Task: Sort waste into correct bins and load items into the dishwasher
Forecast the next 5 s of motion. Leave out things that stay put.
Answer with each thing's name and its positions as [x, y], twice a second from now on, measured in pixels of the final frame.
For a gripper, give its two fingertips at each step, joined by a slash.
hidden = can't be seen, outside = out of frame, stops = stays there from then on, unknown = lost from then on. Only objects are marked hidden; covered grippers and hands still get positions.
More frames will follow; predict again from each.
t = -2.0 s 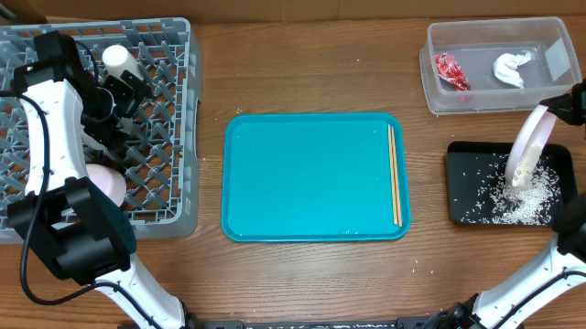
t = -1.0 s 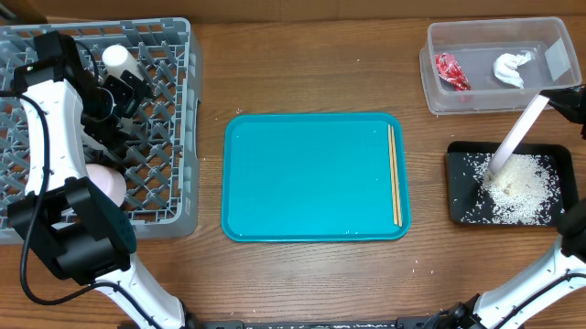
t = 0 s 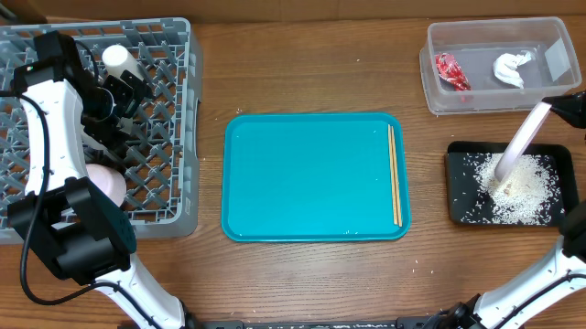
pale pink plate: [522, 143] [536, 149] [532, 140] [534, 137] [457, 145] [368, 154] [285, 163] [289, 173] stops
robot's left gripper: [130, 135]/[152, 97] [130, 135]/[153, 97] [130, 135]/[153, 97] [130, 135]/[153, 97] [130, 135]/[152, 97] [131, 135]/[153, 97] [131, 135]/[153, 97] [131, 135]/[153, 97] [131, 135]/[153, 97] [183, 145]/[208, 110] [313, 157]/[351, 162]
robot's right gripper: [543, 102]/[543, 102] [566, 113]/[565, 113] [563, 106]/[563, 106] [570, 104]/[570, 104] [561, 87]/[561, 87] [353, 101]/[354, 101] [248, 161]/[248, 161] [244, 159]/[290, 158] [421, 51]/[466, 81] [496, 47]/[534, 87] [497, 47]/[535, 87]

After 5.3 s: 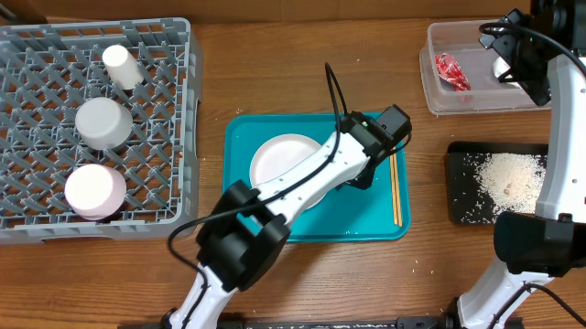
pale pink plate: [291, 173] [293, 167] [276, 124] [218, 64] [179, 38] [171, 48] [174, 61] [178, 74] stops
robot's left gripper: [329, 169]/[353, 174] [334, 180]/[335, 180] [319, 129]/[319, 129] [218, 29]/[218, 29] [186, 36]/[186, 36] [184, 60]/[184, 60] [194, 68]/[194, 68] [152, 59]/[167, 48] [103, 82]/[134, 63] [176, 130]/[215, 118] [330, 159]/[371, 166]

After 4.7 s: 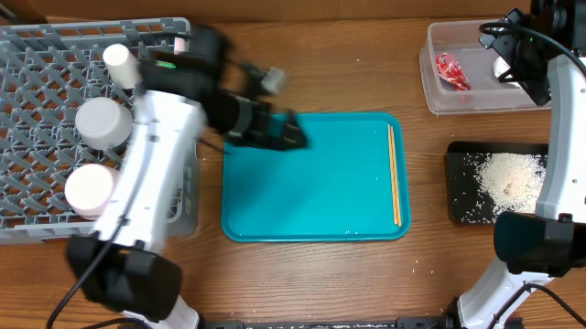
wooden chopstick: [392, 175] [392, 175] [392, 175] [392, 175] [391, 174] [384, 174] [357, 175] [296, 175] [261, 174] [238, 174] [235, 174]
robot's left gripper: [273, 144]/[309, 147] [307, 172]/[345, 175] [189, 151]/[229, 136] [172, 136]/[208, 119] [159, 143]/[201, 123] [159, 144]/[201, 124] [159, 145]/[208, 122] [191, 154]/[229, 139] [261, 178]/[264, 177] [227, 175]/[266, 166] [227, 169]/[260, 166]
robot's right gripper: [497, 47]/[535, 87] [497, 47]/[535, 87] [492, 36]/[527, 78] [383, 123]/[425, 141] [377, 155]/[403, 162] [375, 172]/[393, 175] [349, 176]/[358, 178] [318, 169]/[346, 174] [374, 124]/[414, 141] [383, 126]/[426, 141] [390, 128]/[434, 142]

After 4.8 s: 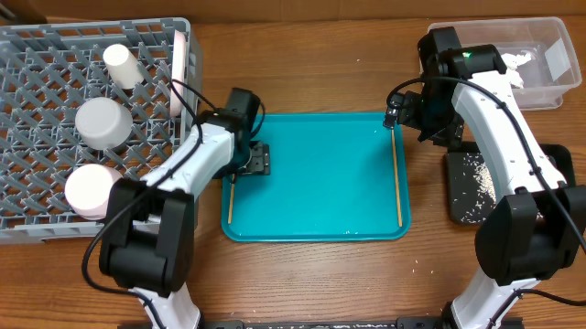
wooden chopstick: [233, 174] [236, 174] [247, 175] [231, 162] [155, 147] [162, 141] [164, 138] [165, 141] [168, 152] [169, 157] [169, 157]
wooden chopstick: [396, 176] [379, 176] stops
robot's left gripper: [228, 169]/[261, 166] [235, 168]/[257, 167] [248, 174]/[249, 174] [230, 159]/[230, 159] [153, 142]/[154, 142] [165, 130]/[165, 130] [165, 134]/[165, 134] [162, 130]/[162, 130] [138, 137]/[185, 133] [188, 114]/[227, 104] [295, 136]/[343, 138]

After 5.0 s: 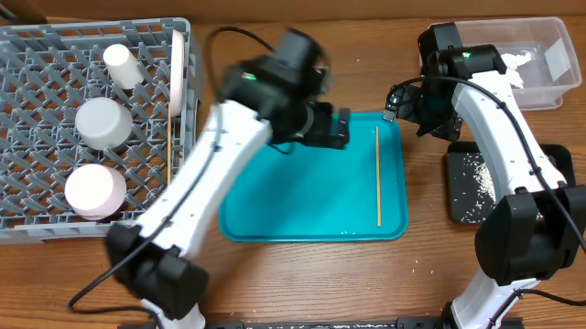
wooden chopstick: [378, 176] [378, 176] [376, 176] [368, 173] [359, 176] [329, 159] [254, 134] [162, 128] [151, 130] [165, 150] [169, 164]
robot's left gripper: [298, 138]/[346, 139] [325, 162]/[367, 162] [357, 171]/[395, 171] [352, 165]/[371, 165] [363, 171]/[368, 171] [334, 166]/[334, 166] [240, 103]/[240, 103] [150, 118]/[150, 118] [149, 132]/[149, 132] [154, 131]/[163, 131] [135, 142]/[181, 135]
robot's right gripper: [389, 119]/[433, 133] [398, 106]/[442, 119] [445, 106]/[487, 128] stops

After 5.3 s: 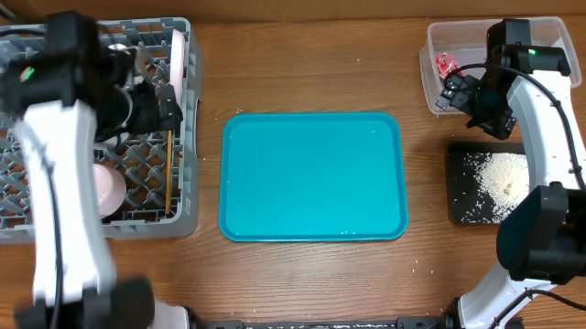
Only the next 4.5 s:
robot's left gripper: [127, 131]/[178, 121] [144, 235]/[196, 218] [158, 215]/[207, 202] [180, 200]/[225, 200] [174, 192]/[220, 195] [160, 197]/[206, 194] stops
robot's right gripper: [443, 107]/[484, 129] [443, 107]/[484, 129] [443, 107]/[484, 129] [443, 107]/[484, 129] [443, 107]/[484, 129] [443, 107]/[484, 129] [443, 107]/[484, 129] [443, 107]/[484, 129] [473, 74]/[525, 100] [457, 143]/[502, 160]

